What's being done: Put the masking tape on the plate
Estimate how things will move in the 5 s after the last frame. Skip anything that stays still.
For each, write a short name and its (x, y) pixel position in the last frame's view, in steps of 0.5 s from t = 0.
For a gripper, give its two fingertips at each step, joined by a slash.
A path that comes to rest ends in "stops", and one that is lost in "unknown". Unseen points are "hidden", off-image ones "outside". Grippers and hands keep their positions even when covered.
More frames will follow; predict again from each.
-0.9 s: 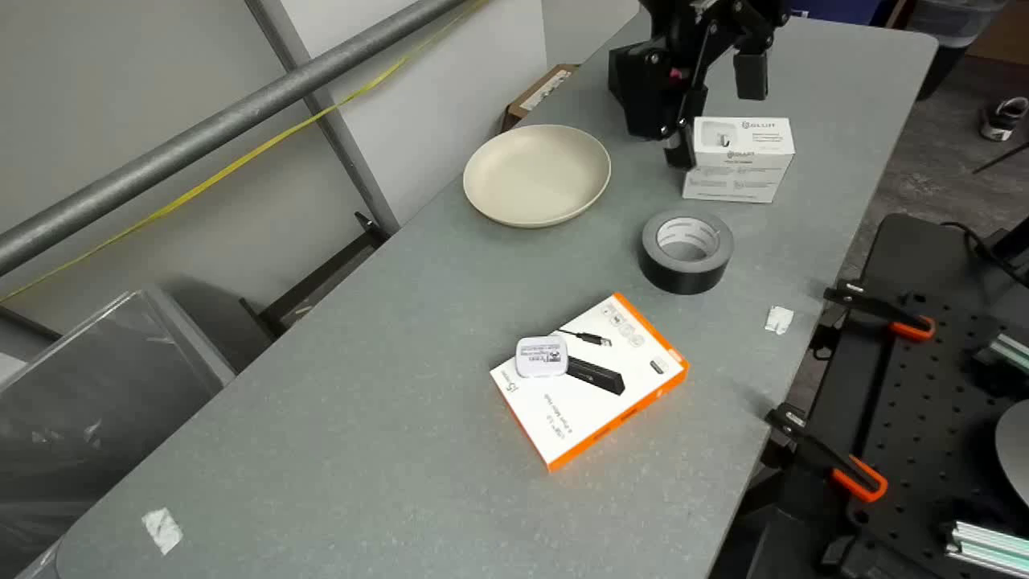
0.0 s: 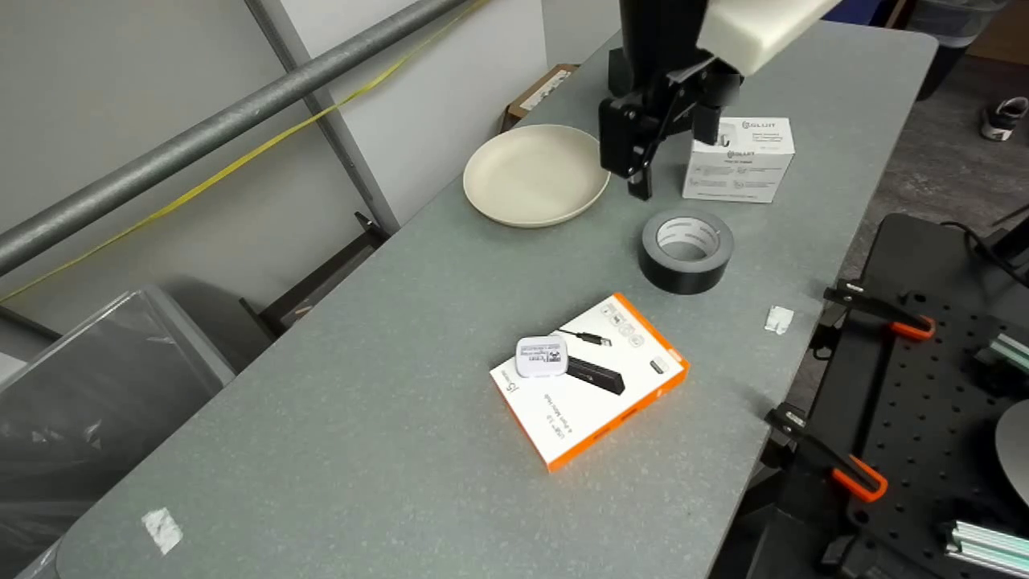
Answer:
gray tape roll: (687, 253) (687, 253) (687, 253) (687, 253) (687, 253) (685, 251) (665, 224) (652, 200) (633, 185) (595, 176) (557, 167)
robot gripper: (640, 196)/(706, 140) (646, 233)/(707, 190) (645, 233)/(706, 191) (646, 246)/(691, 215) (647, 258)/(676, 239) (646, 268)/(661, 259) (624, 238)/(639, 228) (609, 213)/(624, 203) (590, 197)/(604, 188) (555, 186)/(568, 178) (519, 175)/(531, 169)

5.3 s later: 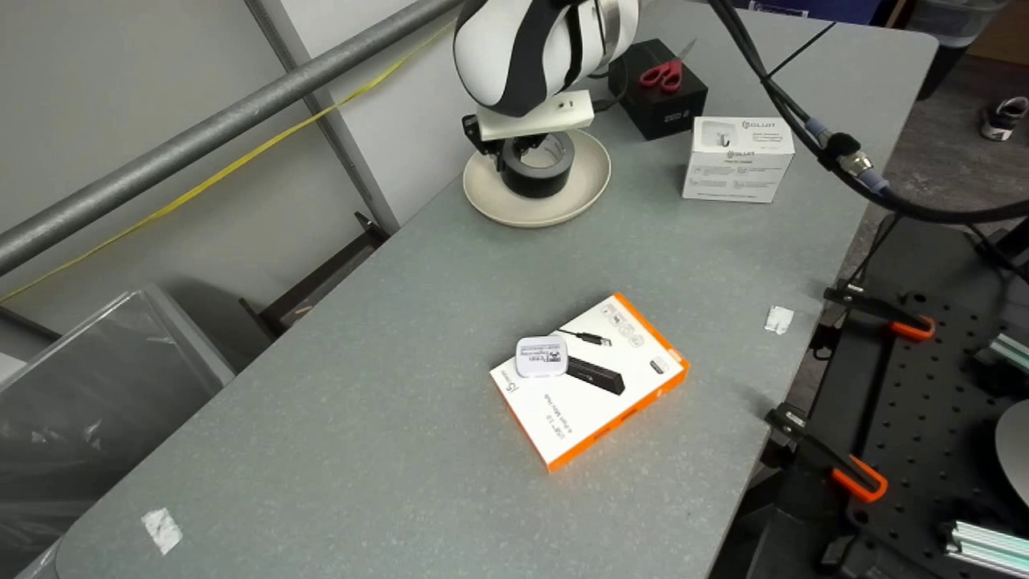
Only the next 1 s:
robot gripper: (500, 169)/(511, 164) (486, 170)/(516, 165) (471, 172)/(520, 166)

